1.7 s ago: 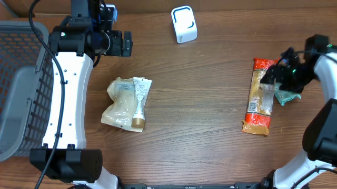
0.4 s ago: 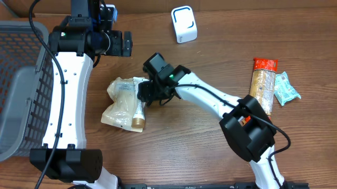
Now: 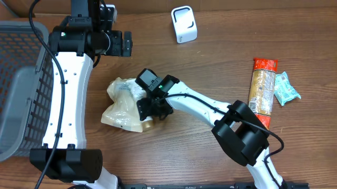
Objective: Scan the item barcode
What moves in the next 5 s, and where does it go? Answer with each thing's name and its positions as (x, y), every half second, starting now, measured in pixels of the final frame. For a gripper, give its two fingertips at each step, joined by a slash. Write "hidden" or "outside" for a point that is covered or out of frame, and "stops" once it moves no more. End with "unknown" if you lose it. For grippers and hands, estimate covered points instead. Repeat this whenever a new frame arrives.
white tube with gold cap: (142, 102) (157, 100) (161, 97) (162, 97) (168, 96) (174, 95) (179, 80) (186, 62) (194, 48) hidden (200, 13)
robot's right gripper: (142, 115)/(159, 111) (178, 95)/(199, 93) (168, 83)/(188, 85) (157, 97)/(174, 94) (160, 100)/(164, 100) (173, 96)/(174, 97) (181, 72)/(181, 72) (184, 72)/(184, 72) (202, 14)/(202, 14) (202, 8)/(202, 8) (202, 17)/(202, 17)

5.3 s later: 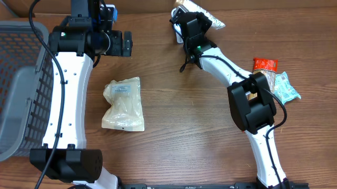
white tube with gold cap: (200, 14) (201, 17) (217, 32) (237, 64) (252, 94) (271, 94) (276, 93) stops
spaghetti pack with red ends: (261, 97) (261, 97) (261, 97) (261, 97) (268, 97) (284, 97) (290, 97) stops
small teal packet: (285, 89) (285, 89) (285, 89) (285, 89) (291, 89) (304, 89) (308, 88) stops
robot's right gripper: (202, 16)/(203, 16) (202, 19)/(203, 19) (214, 23)/(214, 23) (231, 78)/(232, 78) (255, 97)/(258, 97) (271, 95)/(286, 96) (275, 67)/(304, 71) (205, 45)/(222, 47) (137, 96)/(154, 87) (131, 112)/(147, 101) (144, 107)/(160, 96)

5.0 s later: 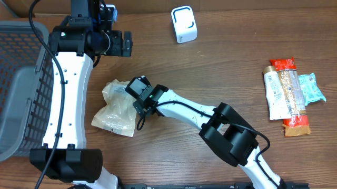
beige plastic food pouch: (118, 108) (118, 108) (119, 108) (121, 107) (138, 105) (152, 103) (152, 103) (154, 102) (160, 101) (160, 98) (162, 95)
robot's right gripper: (144, 107)/(160, 96) (117, 100)/(134, 84) (116, 103)/(130, 86) (128, 107)/(140, 95) (152, 102)/(166, 91) (162, 96)/(176, 86) (129, 112)/(139, 97) (142, 109)/(149, 97) (153, 108)/(159, 98) (161, 105)/(161, 105) (162, 89)/(162, 89)

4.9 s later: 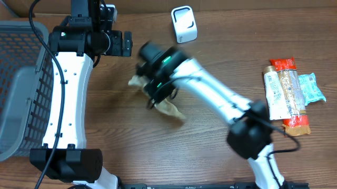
beige plastic food pouch: (157, 97) (182, 88) (193, 71) (200, 56) (211, 59) (206, 74) (202, 66) (200, 39) (196, 29) (191, 29) (188, 29)
robot's right gripper: (157, 96)/(157, 96) (182, 85)/(182, 85) (195, 64)/(195, 64) (199, 51)/(199, 51) (213, 59)/(213, 59) (205, 70)/(205, 70) (201, 62)/(201, 62) (196, 37)/(196, 37) (195, 24)/(195, 24) (194, 33)/(194, 33) (188, 36)/(188, 36)

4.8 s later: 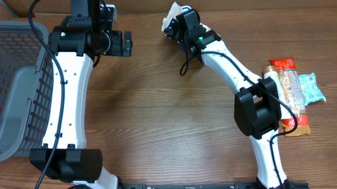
beige plastic food pouch: (189, 29) (187, 30) (238, 38) (291, 92) (295, 103) (299, 111) stops
robot's right gripper: (189, 35)/(189, 35) (188, 38)/(188, 38) (239, 41)/(239, 41) (294, 82)/(294, 82) (286, 70)/(309, 89) (274, 53)/(309, 60) (274, 85)/(311, 89) (293, 67)/(335, 72) (280, 77)/(317, 79) (262, 97)/(294, 97) (251, 106)/(279, 105)

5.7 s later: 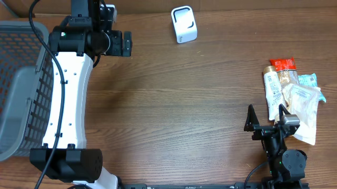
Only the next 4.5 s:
robot's left gripper: (100, 43)/(129, 44) (100, 43)/(129, 44) (110, 42)/(139, 45) (94, 37)/(128, 40) (80, 69)/(115, 70) (95, 95)/(126, 99) (107, 108)/(135, 114) stops

